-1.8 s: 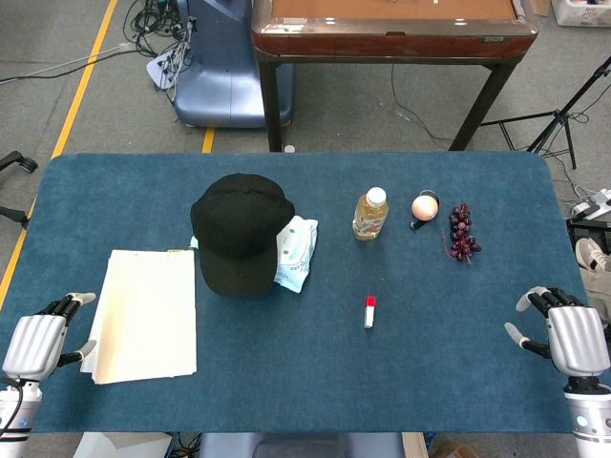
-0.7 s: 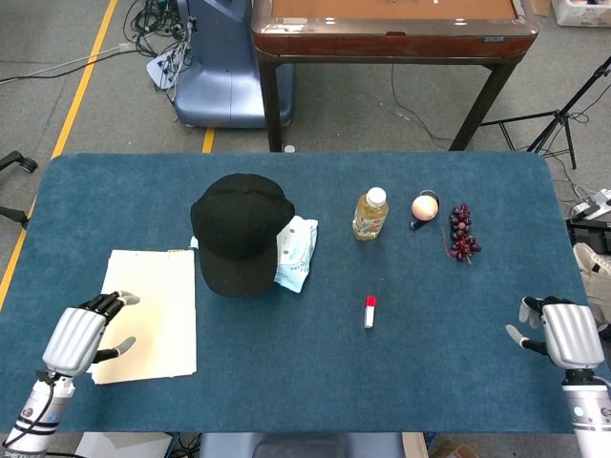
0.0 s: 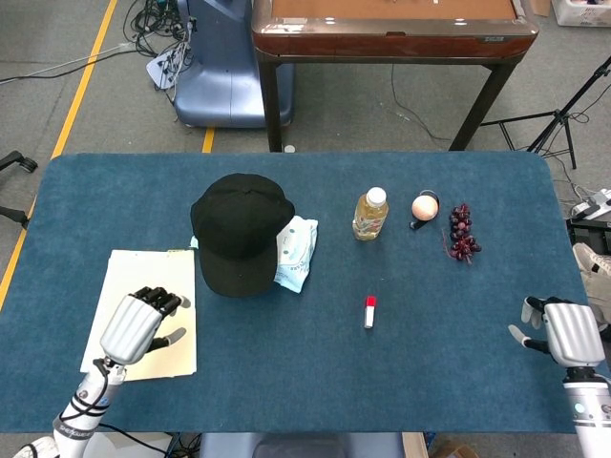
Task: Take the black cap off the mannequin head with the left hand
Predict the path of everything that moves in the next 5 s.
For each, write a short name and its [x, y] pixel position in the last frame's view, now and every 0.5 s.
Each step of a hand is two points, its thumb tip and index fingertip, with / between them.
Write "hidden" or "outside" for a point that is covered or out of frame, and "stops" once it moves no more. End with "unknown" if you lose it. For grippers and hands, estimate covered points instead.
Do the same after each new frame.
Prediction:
left robot hand: [185, 329]/[189, 304] [212, 322]/[217, 301] [232, 316]/[238, 295] [237, 306]/[243, 285] [238, 299]/[245, 278] [239, 297]/[250, 267] [240, 294]/[249, 270] [240, 291]/[246, 276] [241, 292]/[247, 281] [245, 286]/[250, 276] [250, 273]/[254, 263]

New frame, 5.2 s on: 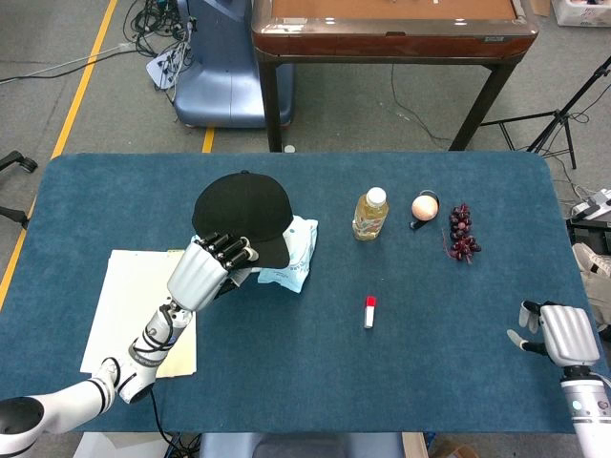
black baseball cap: [243, 219] [242, 210] [242, 204] [242, 200] [243, 196] [242, 192] [239, 190] [239, 188] [239, 184] [240, 180] [240, 176]
left robot hand: [252, 267]/[256, 258] [256, 250]/[260, 241] [257, 240]/[261, 231] [255, 233]/[258, 224] [260, 222]/[263, 215] [257, 214]/[260, 205] [252, 209]/[255, 200] [250, 205]/[253, 196] [247, 198]/[251, 189] [246, 189]/[250, 179] [241, 176]/[244, 166]

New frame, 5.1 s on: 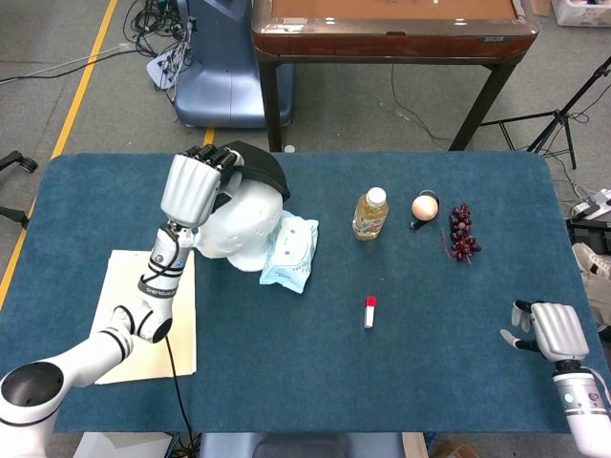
black baseball cap: [240, 175] [216, 170] [183, 170] [153, 177] [129, 198] [111, 222] [104, 233] [107, 247] [110, 266] [111, 281] [114, 285]
left robot hand: [240, 173]/[243, 163] [213, 162]/[215, 151] [178, 155]/[179, 145] [146, 162]/[147, 153] [125, 187]/[126, 178] [111, 221]/[112, 211] [106, 250]/[109, 240] [112, 281]/[116, 271] [107, 315]/[119, 287] [92, 340]/[111, 286] [85, 344]/[97, 292]
right robot hand: [501, 330]/[515, 323] [499, 331]/[513, 325] [495, 332]/[509, 325] [494, 331]/[506, 325] stops

